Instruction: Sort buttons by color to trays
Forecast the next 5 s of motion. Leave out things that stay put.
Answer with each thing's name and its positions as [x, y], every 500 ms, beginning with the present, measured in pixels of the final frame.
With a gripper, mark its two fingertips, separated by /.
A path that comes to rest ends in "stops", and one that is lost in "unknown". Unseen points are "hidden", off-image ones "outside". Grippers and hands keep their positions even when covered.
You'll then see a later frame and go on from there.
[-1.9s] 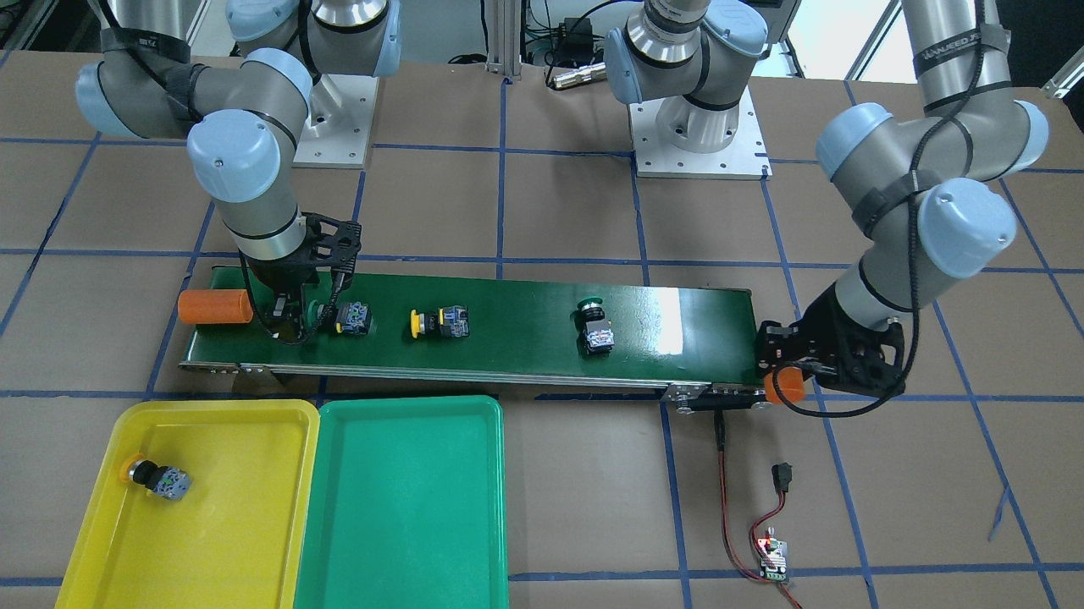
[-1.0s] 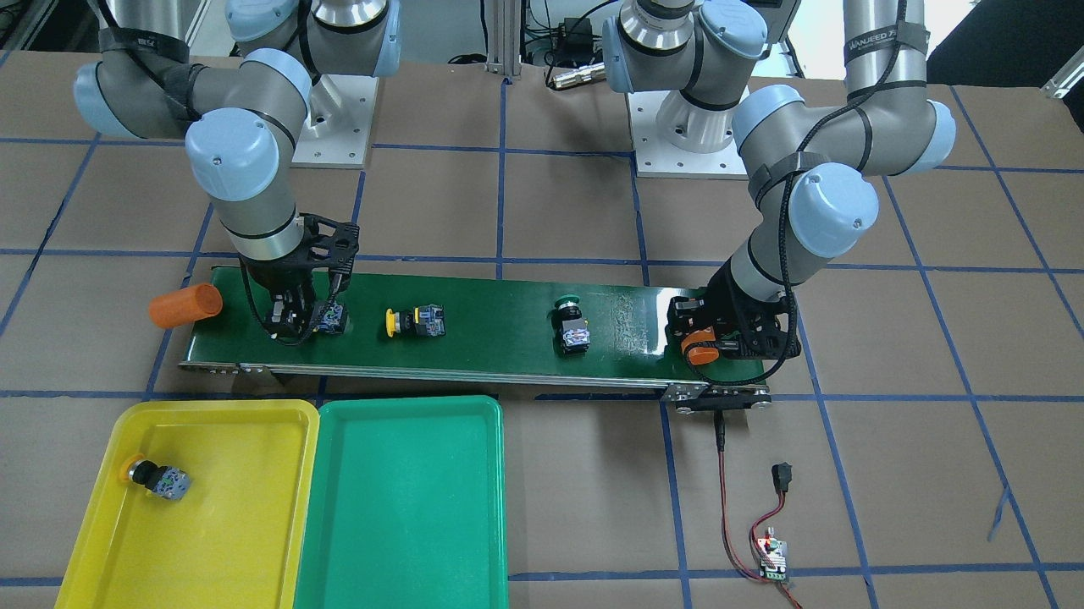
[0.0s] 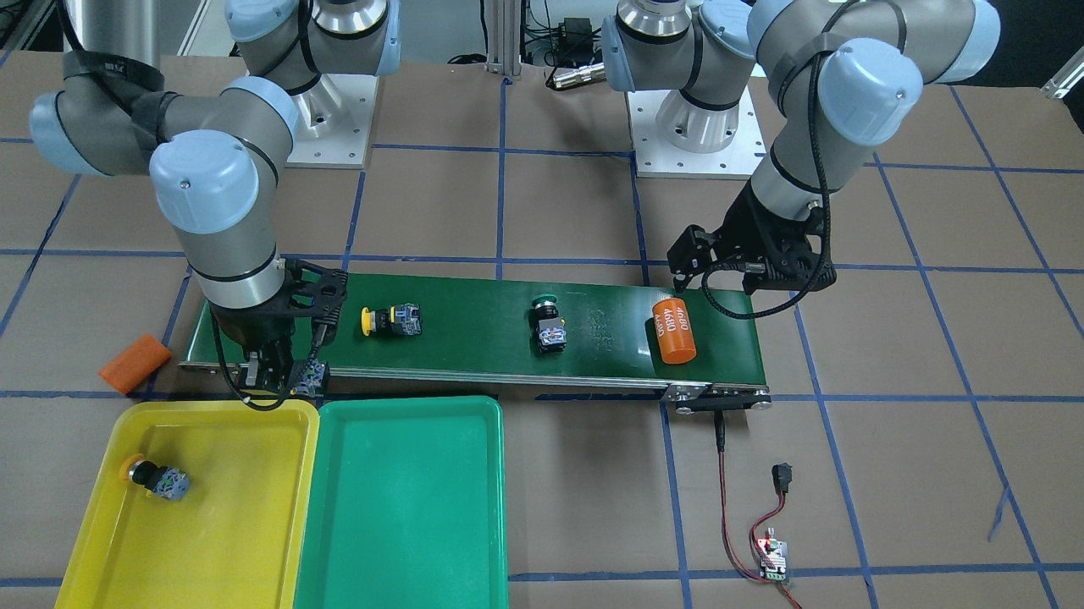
orange cylinder with white print: [674, 330] [662, 330] [650, 330] [639, 329] [626, 328] [614, 327] [602, 326] [589, 326] [577, 326] [565, 326] [552, 326]
green push button: [300, 377] [347, 432] [360, 463] [355, 474] stops
yellow push button: [391, 320] [380, 318] [368, 318] [355, 317] [342, 316] [329, 316] [317, 316] [305, 316] [294, 315] [271, 339] [239, 387]
green push button: [547, 323] [536, 323] [525, 322] [513, 321] [501, 321] [489, 320] [476, 320] [463, 319] [450, 318] [437, 318] [425, 317]
robot's left gripper: [739, 291]/[677, 289] [769, 226]/[700, 224] [772, 207]/[703, 206] [771, 209]/[702, 209] [770, 210]/[700, 209] [764, 205]/[693, 205] [761, 210]/[690, 211] [760, 211]/[688, 212] [762, 211]/[690, 212] stops
robot's right gripper: [285, 362]/[280, 383] [329, 435]/[326, 457] [356, 445]/[353, 468] [344, 419]/[336, 475] [286, 381]/[276, 440] [261, 313]/[256, 366] [274, 291]/[270, 339] [282, 290]/[277, 338] [286, 292]/[282, 338] [279, 312]/[277, 331] [241, 377]/[236, 398]

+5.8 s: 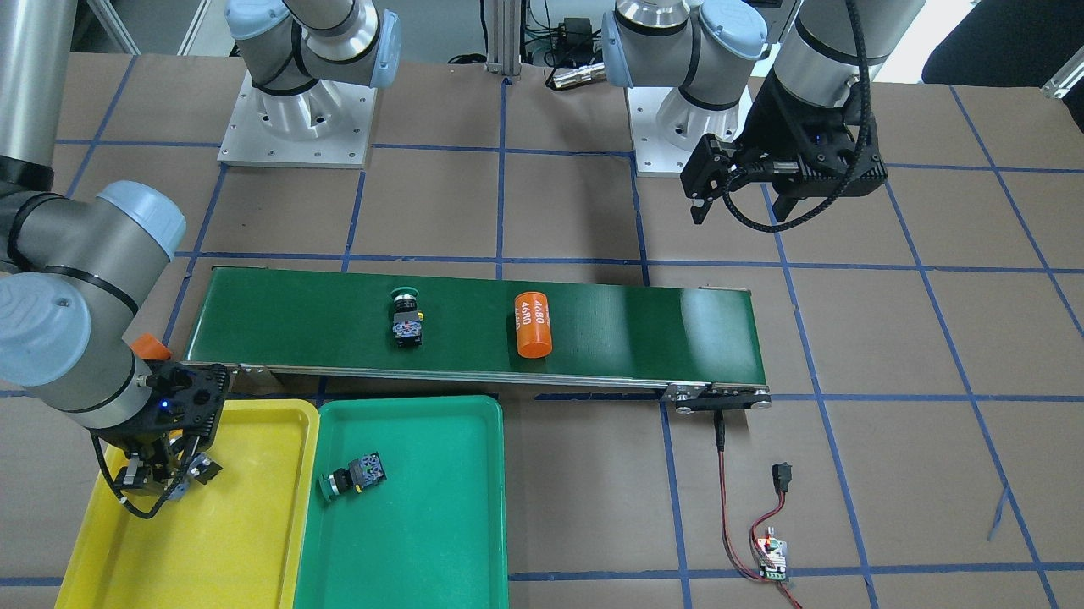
orange cylinder with white print: [534, 325] [520, 324] [507, 323] [494, 322] [481, 321] [467, 321] [454, 321] [441, 321] [428, 320] [415, 319] [402, 318]
green push button: [406, 316] [393, 316] [380, 316] [367, 315] [353, 315] [340, 314] [327, 313] [314, 313] [301, 313] [284, 330] [266, 351]
robot's right gripper: [191, 427]/[178, 472] [206, 371]/[190, 431] [243, 286]/[229, 339] [269, 264]/[247, 313] [284, 277]/[232, 312] [308, 289]/[243, 303] [309, 296]/[247, 298] [312, 299]/[250, 301] [317, 305]/[257, 306] [305, 314]/[249, 315] [289, 322]/[261, 323]

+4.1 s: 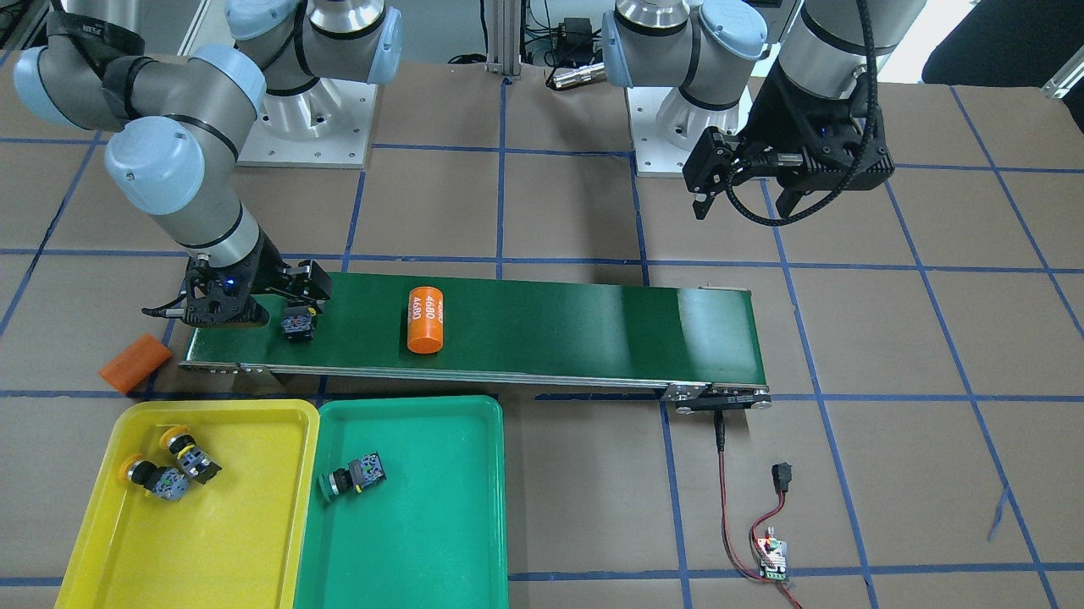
orange cylinder with white print: [425, 320] [412, 319] [399, 318] [387, 318] [376, 318] [366, 317] [354, 316] [341, 315] [328, 315] [315, 315] [303, 315]
green push button: [298, 313] [280, 334] [262, 355] [302, 415] [374, 464] [422, 457] [459, 452] stops
robot's right gripper: [317, 306]/[256, 308] [300, 316]/[253, 317] [286, 329]/[257, 329] [291, 412]/[259, 415] [412, 463]/[380, 473] [427, 454]/[363, 474] [345, 349]/[260, 365] [311, 215]/[220, 226] [321, 207]/[231, 219] [327, 200]/[238, 208] [327, 200]/[238, 208]

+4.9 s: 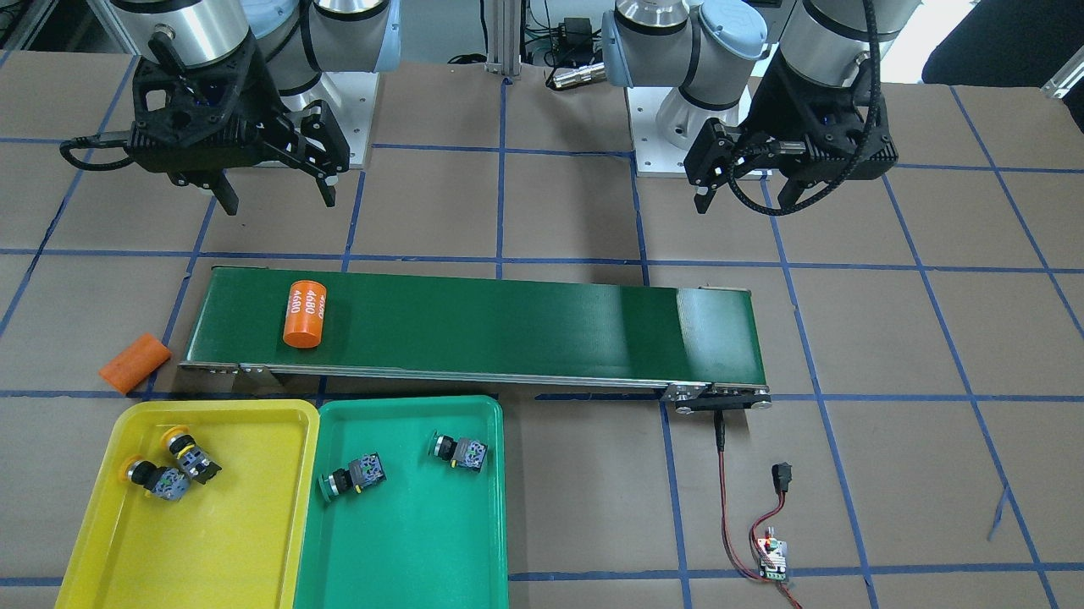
plain orange cylinder: [135, 362] [135, 362] [135, 362] [135, 362] [135, 362] [135, 362] [135, 362] [135, 362] [135, 362] [124, 358] [101, 350]
orange cylinder with white print: [305, 315] [292, 314] [280, 314] [268, 313] [255, 312] [243, 311] [231, 310] [217, 309] [203, 308] [188, 319] [170, 341]

